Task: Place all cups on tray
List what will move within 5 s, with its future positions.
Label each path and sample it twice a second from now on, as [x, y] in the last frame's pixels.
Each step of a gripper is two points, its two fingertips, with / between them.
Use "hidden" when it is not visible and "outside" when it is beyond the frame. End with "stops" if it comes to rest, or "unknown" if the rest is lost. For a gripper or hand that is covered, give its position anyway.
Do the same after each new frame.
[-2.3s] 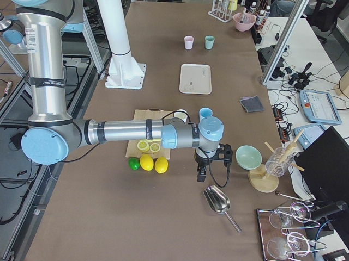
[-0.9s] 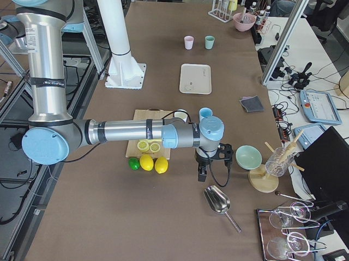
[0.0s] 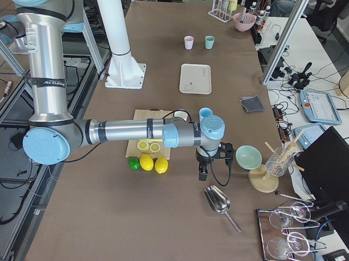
robot's left gripper: outside outside outside outside/[207, 3] [210, 4]/[209, 8] [209, 4]/[208, 8] [209, 4]/[208, 8] [209, 4]/[208, 9] [207, 11]/[206, 15] [202, 19]/[201, 23] [197, 26]/[196, 30]
robot's right gripper: [202, 160]/[201, 178] [203, 158]/[202, 176] [205, 144]/[206, 162] [209, 130]/[211, 147] [206, 120]/[207, 136] [198, 102]/[198, 116] [186, 109]/[186, 122] [181, 114]/[181, 127] [182, 117]/[182, 130] [183, 118]/[182, 123] [183, 115]/[183, 116]

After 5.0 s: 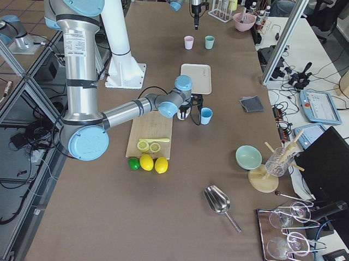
cream cup: [183, 113] [187, 106] [187, 96] [187, 85] [187, 75] [189, 77] [190, 80] [191, 81] hidden hidden [191, 81]
pink cup: [189, 42] [189, 42] hidden hidden hidden hidden hidden hidden hidden [190, 64] [192, 65]
robot's left gripper: [197, 26]/[196, 30] [192, 32]/[191, 37] [189, 39]/[188, 41] [188, 41]/[188, 41] [193, 43]/[193, 43] [193, 47]/[193, 47] [188, 52]/[188, 53] [182, 60]/[182, 60] [187, 61]/[187, 61] [190, 62]/[190, 62] [194, 55]/[196, 60]
robot's right gripper: [183, 116]/[183, 116] [186, 109]/[186, 110] [193, 94]/[193, 94] [192, 82]/[192, 82] [188, 77]/[188, 77] [190, 80]/[190, 80] [193, 83]/[193, 84] [204, 73]/[202, 81] [215, 82]/[214, 94] [220, 100]/[220, 113] [216, 111]/[216, 123]

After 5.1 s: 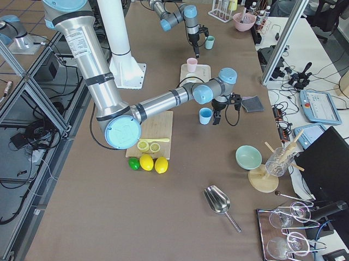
blue cup: [206, 116] [206, 116] [206, 116] [208, 105] [210, 89] [209, 81] [208, 75] [209, 74] [211, 76] [207, 78] [202, 79]
green cup: [209, 42] [209, 42] [209, 42] [209, 42] [209, 42] hidden hidden hidden hidden hidden [218, 38]
robot's left gripper: [195, 53]/[197, 58] [200, 45]/[202, 51] [204, 39]/[206, 44] [211, 25]/[212, 31] [213, 21]/[212, 27] [213, 29]/[213, 34] [211, 34]/[210, 39] [209, 39]/[209, 41] [214, 37]/[214, 37] [217, 35]/[217, 35] [217, 36]/[217, 36]
robot's right gripper: [214, 111]/[214, 124] [208, 112]/[207, 124] [206, 119]/[206, 126] [209, 115]/[209, 115] [211, 94]/[211, 94] [208, 81]/[208, 81] [207, 78]/[207, 79] [209, 77]/[209, 77] [212, 79]/[212, 80] [203, 80]/[203, 80] [201, 82]/[201, 82]

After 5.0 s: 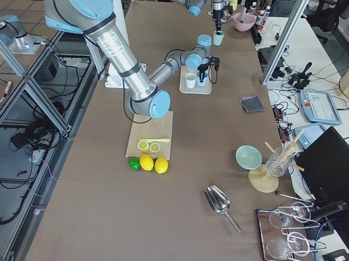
green cup: [218, 38] hidden hidden hidden hidden hidden hidden [204, 66] stops
robot's left gripper: [217, 35]/[217, 36] [214, 41]/[214, 41] [208, 50]/[208, 50] [200, 59]/[200, 59] [204, 62]/[204, 62] [204, 61]/[205, 63] [214, 41]/[215, 46] [218, 21]/[219, 26] [214, 8]/[215, 13] outside/[207, 4] outside/[201, 2]
robot's right gripper: [201, 82]/[201, 82] [205, 84]/[205, 84] [209, 81]/[208, 85] [217, 74]/[216, 85] [221, 78]/[220, 89] [221, 85]/[221, 97] [228, 95]/[228, 108] [229, 110]/[228, 124] [223, 134]/[224, 149] [210, 152]/[210, 169] [202, 160]/[202, 179]

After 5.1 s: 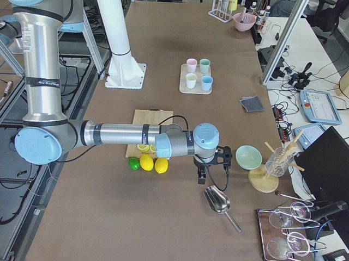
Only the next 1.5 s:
robot's right gripper: [202, 160]/[201, 179] [202, 158]/[201, 176] [200, 153]/[199, 172] [200, 153]/[199, 172]

